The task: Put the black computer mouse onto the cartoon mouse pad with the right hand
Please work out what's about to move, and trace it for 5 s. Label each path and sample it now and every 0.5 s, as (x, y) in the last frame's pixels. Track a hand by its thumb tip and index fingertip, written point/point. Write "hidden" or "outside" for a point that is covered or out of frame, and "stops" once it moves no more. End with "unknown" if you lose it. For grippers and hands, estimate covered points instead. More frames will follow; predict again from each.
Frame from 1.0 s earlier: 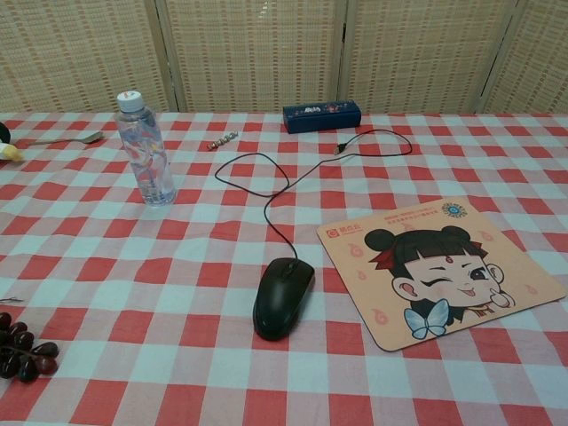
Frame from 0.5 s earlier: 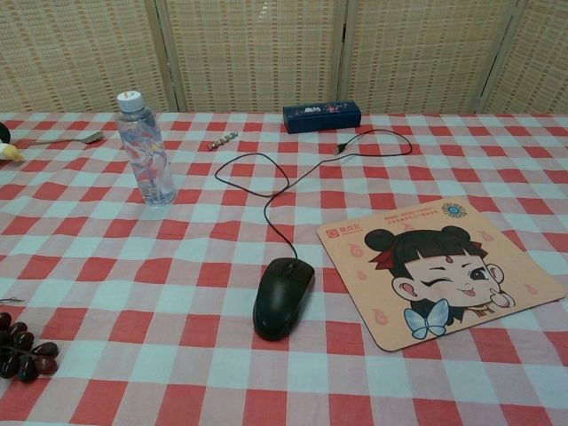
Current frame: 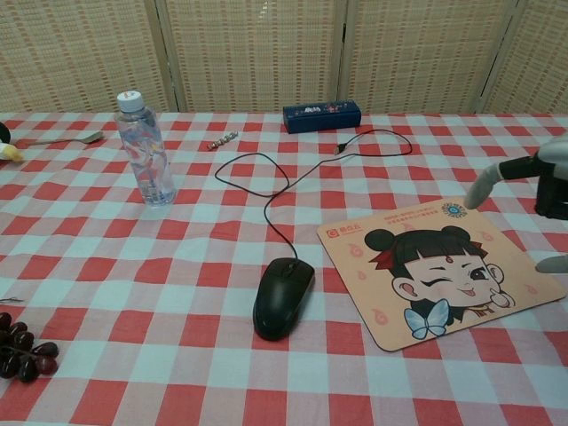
black computer mouse: (283, 298) (283, 298) (283, 298) (283, 298) (283, 298) (283, 298) (285, 296) (298, 280) (338, 270) (390, 260) (425, 257)
right robot hand: (538, 267)/(469, 205) (406, 264)/(342, 219) (355, 285)/(289, 248) (329, 300)/(260, 266) (314, 311)/(242, 274) (310, 310)/(237, 276) (310, 305)/(259, 279) (323, 293)/(276, 267) (364, 282)/(309, 257) (418, 267)/(360, 249) (453, 258)/(393, 247)

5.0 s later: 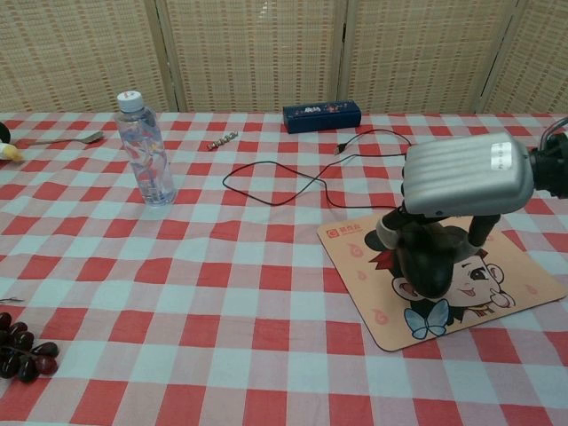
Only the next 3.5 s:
black computer mouse: (425, 257) (453, 266) (458, 261) (432, 265) (425, 265) stops
right robot hand: (453, 258)/(393, 247) (481, 264)/(422, 255) (484, 257)/(427, 254) (460, 255)/(383, 248) (454, 245)/(356, 225) (475, 213)/(410, 190) (500, 185)/(477, 157) outside

